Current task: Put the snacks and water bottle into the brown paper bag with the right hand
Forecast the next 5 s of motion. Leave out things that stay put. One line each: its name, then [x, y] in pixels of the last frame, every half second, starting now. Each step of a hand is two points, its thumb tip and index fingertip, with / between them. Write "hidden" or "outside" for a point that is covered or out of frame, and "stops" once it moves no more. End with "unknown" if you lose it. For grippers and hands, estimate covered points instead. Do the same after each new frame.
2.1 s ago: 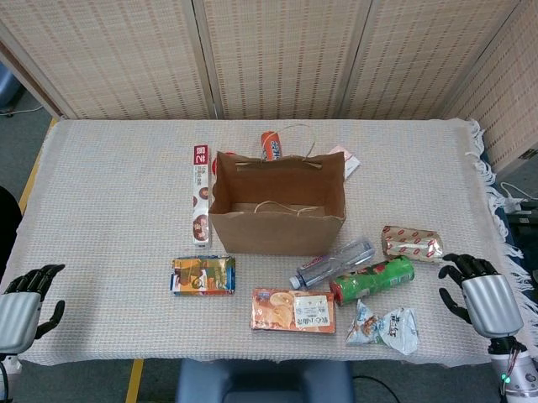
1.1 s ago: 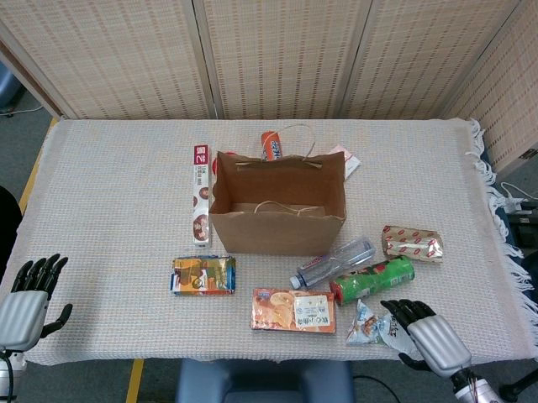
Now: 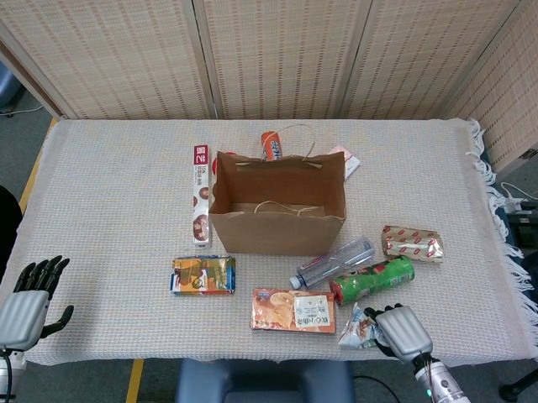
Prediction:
white and blue snack bag: [374, 329] [368, 268] [319, 197] [271, 189] [284, 219] hidden hidden hidden hidden hidden hidden
green chip can with red lid: [372, 280] [372, 280] [372, 280] [372, 280] [372, 280] [372, 280] [372, 279] [369, 275] [372, 280] [374, 290] [369, 250]
right robot hand: [375, 341]/[366, 311] [374, 283]/[370, 247] [326, 214]/[323, 176] [280, 199]/[276, 158] [305, 208]/[298, 149] [363, 238]/[359, 178] [392, 308]/[370, 267] [375, 310]/[354, 272] [377, 303]/[358, 264] [372, 305]/[355, 274] [368, 266]/[362, 232]

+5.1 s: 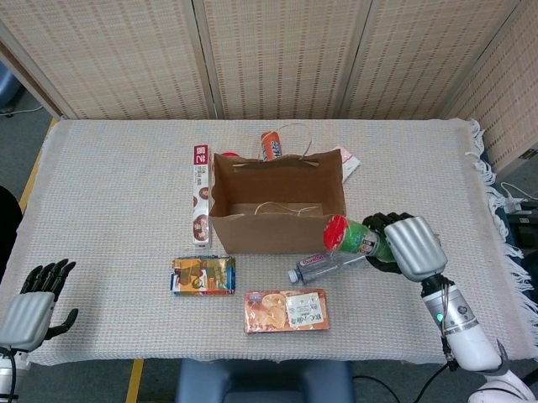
green chip can with red lid: [367, 241] [328, 186] [277, 169] [268, 184] [264, 193] stops
gold foil snack pack: [410, 248] [410, 248] [410, 248] [410, 248] [410, 248] [410, 248] [406, 243] [406, 219] [361, 187] [306, 158] [288, 180]
right robot hand: [367, 257]/[364, 222] [324, 205]/[326, 164] [280, 188]/[278, 139] [300, 200]/[298, 135] [369, 229]/[371, 168] [415, 265]/[414, 214] [407, 261]/[406, 221] [406, 228]/[410, 200] [362, 197]/[367, 166] [310, 171]/[313, 133] [292, 188]/[288, 132]

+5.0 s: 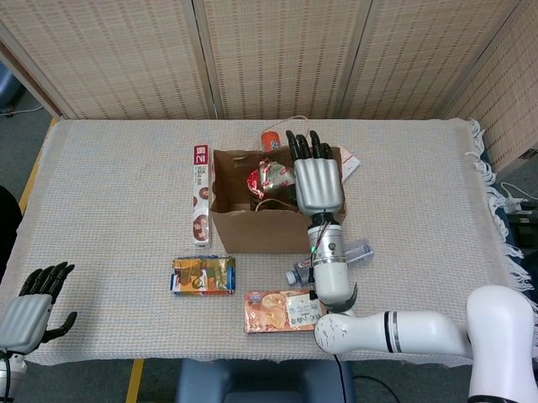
gold foil snack pack: [288, 180] [298, 213] [298, 213] [298, 213] [298, 213] [298, 213] [298, 213] [298, 213] [300, 215] stops
clear water bottle: [331, 263] [331, 263] [331, 263] [330, 263] [324, 264] [310, 254] [293, 208] [274, 181] [277, 194] [292, 214] [291, 221]
left robot hand: [74, 313]/[73, 265] [72, 313]/[72, 266] [83, 312]/[84, 266] [82, 312]/[83, 265] [80, 314]/[80, 266] stops
right robot hand: [292, 188]/[288, 132] [341, 183]/[350, 118] [398, 264]/[382, 211] [369, 284]/[348, 240] [349, 282]/[333, 244] [335, 273]/[326, 239] [316, 234]/[313, 195] [298, 209]/[296, 168] [301, 200]/[298, 151] [318, 208]/[312, 147] [337, 286]/[312, 231]

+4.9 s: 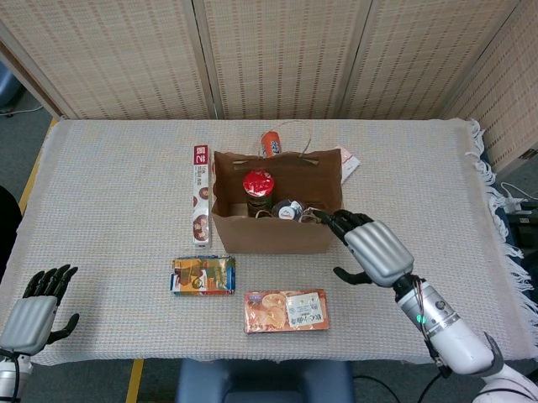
green chip can with red lid: [259, 196] [257, 208] [257, 201] stops
clear water bottle: [288, 212] [294, 233] [290, 223] [288, 216] [288, 216] [288, 216] [288, 216] [288, 216] [288, 216] hidden [288, 216]
orange and blue snack box: [286, 311] [286, 311] [286, 311] [286, 311] [286, 311] [284, 306] [283, 301] [281, 295] [273, 265] [266, 211] [299, 156]
brown paper bag: [278, 202] [281, 221] [277, 208] stops
right robot hand: [335, 269]/[314, 212] [335, 310]/[306, 258] [323, 301]/[296, 246] [329, 316]/[297, 259] [322, 337]/[290, 285] [306, 342]/[278, 291] [300, 330]/[279, 288] [295, 317]/[282, 285] [291, 294]/[281, 257] [287, 249]/[282, 206] [309, 192]/[309, 150]

